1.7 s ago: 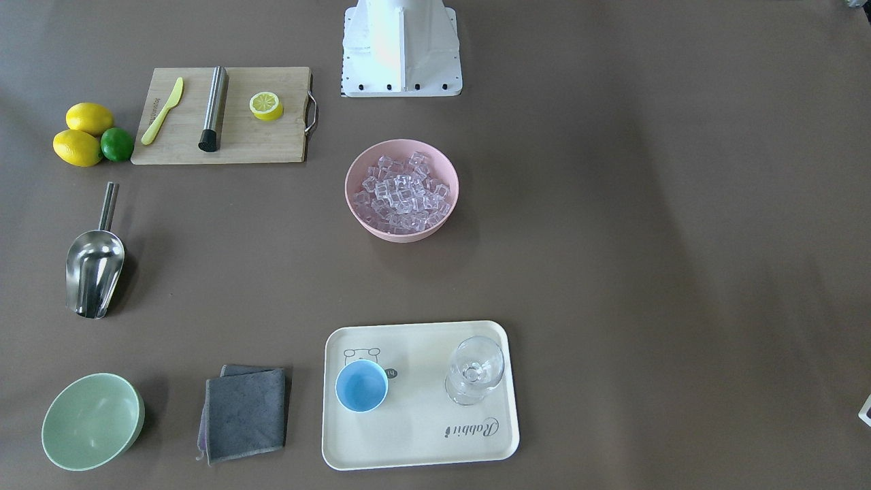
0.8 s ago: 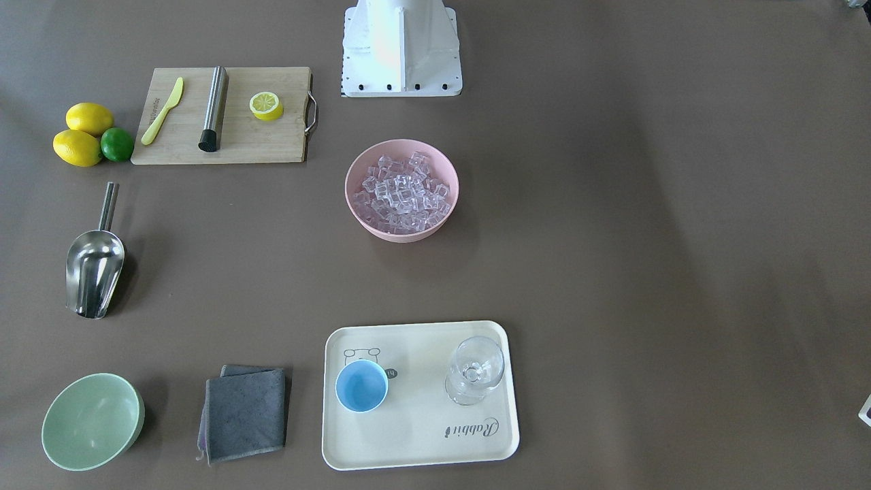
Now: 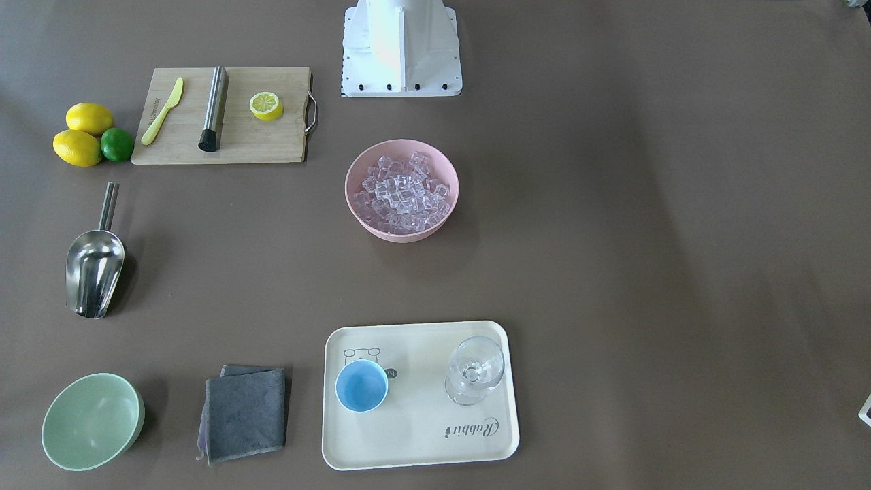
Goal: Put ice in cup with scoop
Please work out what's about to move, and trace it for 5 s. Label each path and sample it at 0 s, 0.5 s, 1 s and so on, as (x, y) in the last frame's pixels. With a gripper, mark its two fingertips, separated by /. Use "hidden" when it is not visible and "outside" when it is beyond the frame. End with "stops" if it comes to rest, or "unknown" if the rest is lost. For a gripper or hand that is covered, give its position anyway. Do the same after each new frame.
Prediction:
metal scoop: (95, 261) (95, 261) (95, 261) (95, 261) (95, 261) (95, 261) (104, 249) (114, 235) (130, 219) (167, 192) (204, 165)
robot's left gripper: outside outside/(858, 180) (808, 201)/(759, 186) (707, 198)/(662, 176) (616, 192)/(576, 161) (548, 175)/(519, 136) (530, 187)/(504, 146) (512, 210)/(491, 169) (498, 211)/(488, 173) (486, 222)/(479, 186) (476, 232)/(469, 195)
robot's right gripper: outside outside (13, 194)/outside (73, 201)/(23, 200) (114, 204)/(66, 203) (133, 208)/(86, 208) (133, 211)/(100, 211) (130, 202)/(119, 203) (149, 166)/(138, 169) (149, 158)/(137, 165) (139, 146)/(131, 157)

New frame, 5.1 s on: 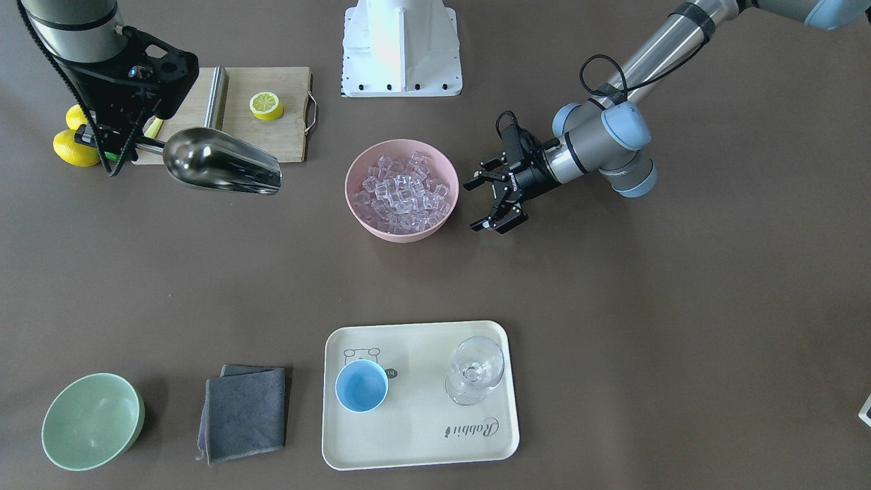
metal scoop: (212, 159) (263, 167) (290, 163) (315, 158) (333, 168) (349, 178) (363, 185) (376, 187) (385, 188) (391, 189) (396, 190)
pink bowl of ice: (401, 191) (401, 191) (401, 191) (401, 191) (401, 191) (401, 191) (401, 191) (400, 193) (399, 198) (400, 204) (401, 210)
clear ice cubes: (403, 195) (403, 195) (403, 195) (403, 195) (403, 195) (405, 195) (409, 197) (415, 201) (421, 203) stops
robot's left gripper: (473, 233)/(466, 196) (457, 229)/(450, 191) (452, 222)/(447, 183) stops
robot's right gripper: (140, 148)/(134, 158) (186, 158)/(183, 170) (229, 145)/(228, 156) (248, 142)/(247, 154) (267, 150)/(265, 161) (280, 151)/(278, 161) (300, 165)/(298, 175) (322, 171)/(320, 181) (324, 167)/(321, 176) (333, 174)/(330, 183) (337, 173)/(332, 182)

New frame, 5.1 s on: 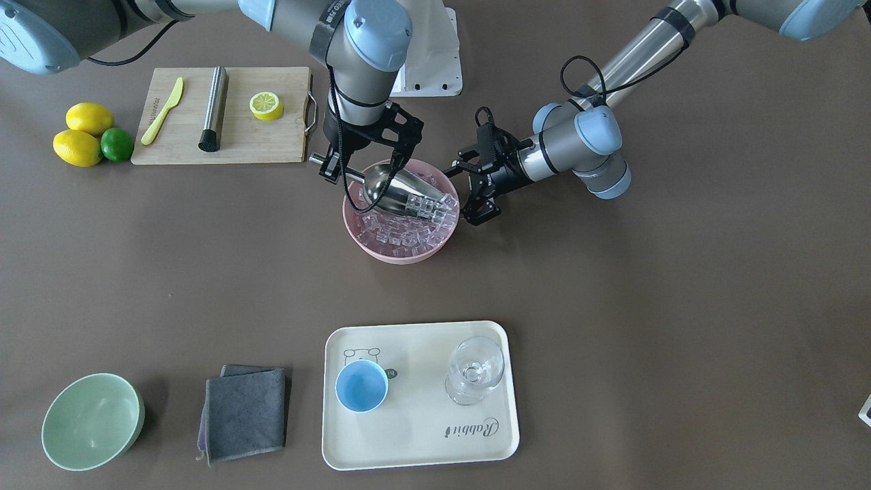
metal scoop: (397, 191) (391, 182) (384, 174) (377, 167) (369, 163) (350, 174) (315, 206) (313, 256) (318, 309) (323, 342) (327, 342)
clear ice cubes: (427, 206) (420, 197) (413, 189) (400, 181) (374, 171) (345, 178) (311, 207) (311, 256) (319, 309) (328, 345) (338, 355)
robot's left gripper: (448, 223)/(444, 184) (450, 224)/(445, 185) (450, 224)/(445, 186) (451, 225)/(446, 187) (460, 231)/(455, 191) (472, 239)/(466, 198) (485, 245)/(479, 203) (504, 254)/(496, 210) (515, 258)/(505, 213) (524, 260)/(512, 214) (543, 258)/(521, 211)
robot's right gripper: (337, 172)/(333, 181) (336, 165)/(332, 174) (330, 162)/(324, 170) (327, 153)/(320, 161) (333, 148)/(325, 156) (315, 156)/(306, 163) (283, 168)/(272, 175) (276, 202)/(265, 209) (283, 247)/(271, 254) (288, 273)/(276, 280) (295, 263)/(283, 270)

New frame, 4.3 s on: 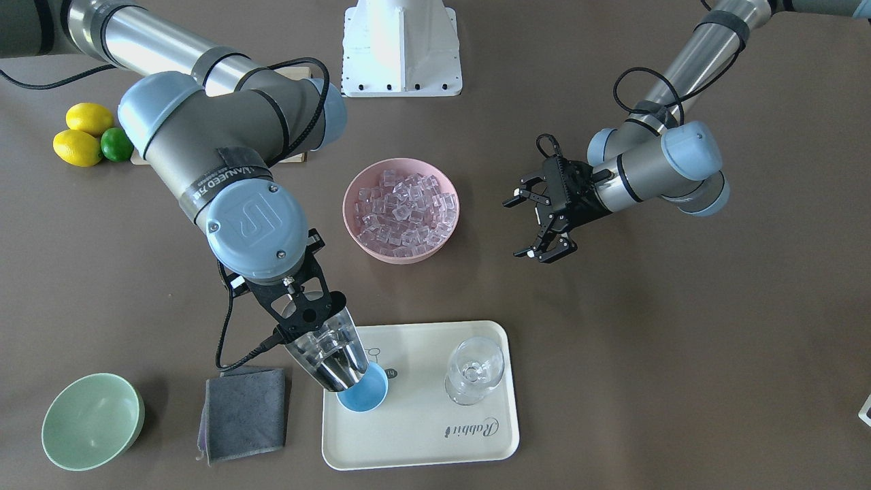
metal scoop: (321, 342) (325, 342) (329, 343) (332, 343) (288, 331) (243, 319) (200, 305) (157, 284) (114, 264) (92, 250) (97, 247)
clear ice cubes: (324, 342) (334, 351) (344, 361) (354, 371) (359, 378) (363, 385) stops
robot's left gripper: (517, 258)/(506, 213) (536, 262)/(518, 215) (551, 249)/(526, 202) (557, 247)/(530, 201) (564, 250)/(535, 206) (607, 264)/(571, 223) (697, 251)/(652, 219) (807, 214)/(757, 199) outside outside outside
robot's right gripper: (286, 266)/(274, 273) (294, 273)/(282, 279) (292, 246)/(279, 253) (290, 240)/(277, 246) (293, 241)/(279, 247) (253, 239)/(238, 246) (153, 209)/(137, 215) (91, 168)/(75, 171) (99, 177)/(86, 177) (121, 192)/(109, 192) (122, 189)/(110, 189)

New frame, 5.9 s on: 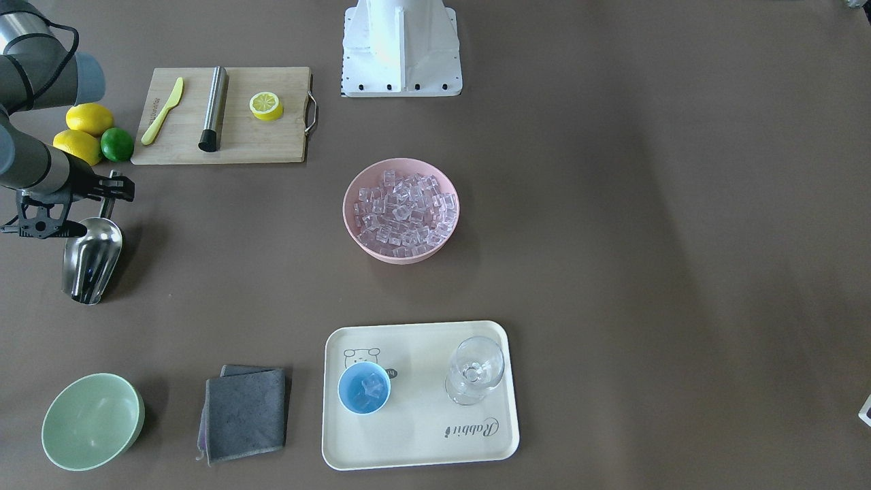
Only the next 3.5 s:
robot's right gripper: (130, 197)/(106, 197) (122, 203)/(71, 204) outside outside outside outside outside outside

